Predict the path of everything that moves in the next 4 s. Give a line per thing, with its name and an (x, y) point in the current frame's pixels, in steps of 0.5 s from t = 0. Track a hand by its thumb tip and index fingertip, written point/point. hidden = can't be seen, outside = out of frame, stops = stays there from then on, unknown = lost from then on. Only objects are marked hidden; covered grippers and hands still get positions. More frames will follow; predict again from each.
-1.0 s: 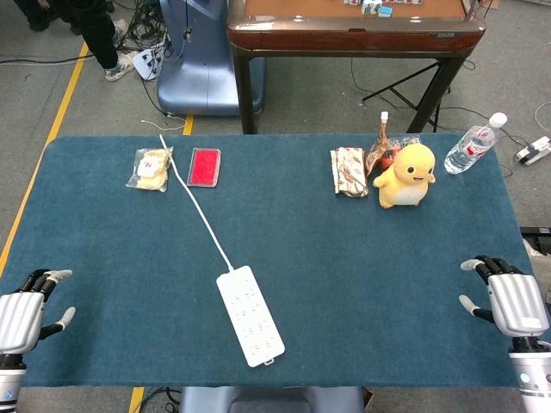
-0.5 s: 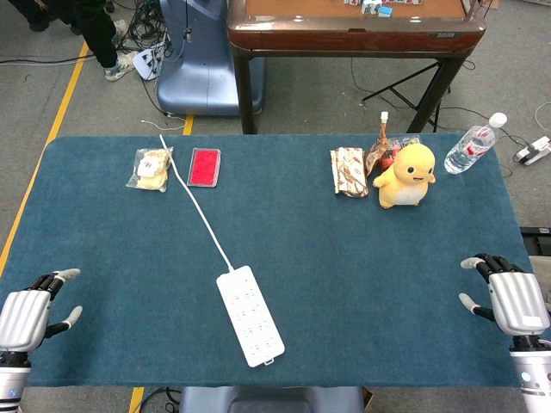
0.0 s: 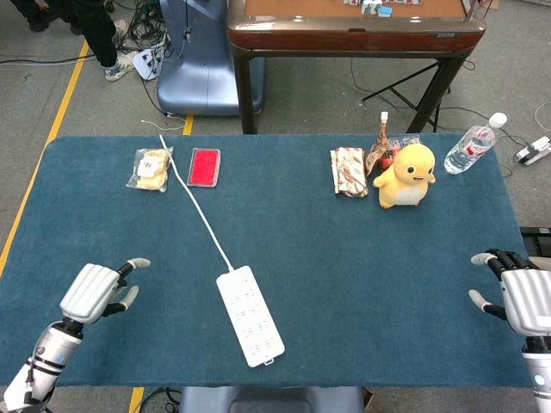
left robot hand: (136, 288)/(149, 263) (191, 291)/(211, 272) (202, 291)/(222, 273) (212, 298)/(231, 279) (217, 300)/(236, 283) (220, 301)/(238, 284) (220, 301)/(238, 284) (190, 287)/(209, 262) (100, 274)/(112, 252)
right robot hand: (471, 292)/(472, 261) (488, 294)/(492, 262) (484, 293)/(488, 261) (484, 293)/(488, 261) (486, 294)/(490, 263) (485, 294)/(489, 263) (484, 295)/(488, 264) (484, 294)/(489, 263) (478, 293)/(482, 262)

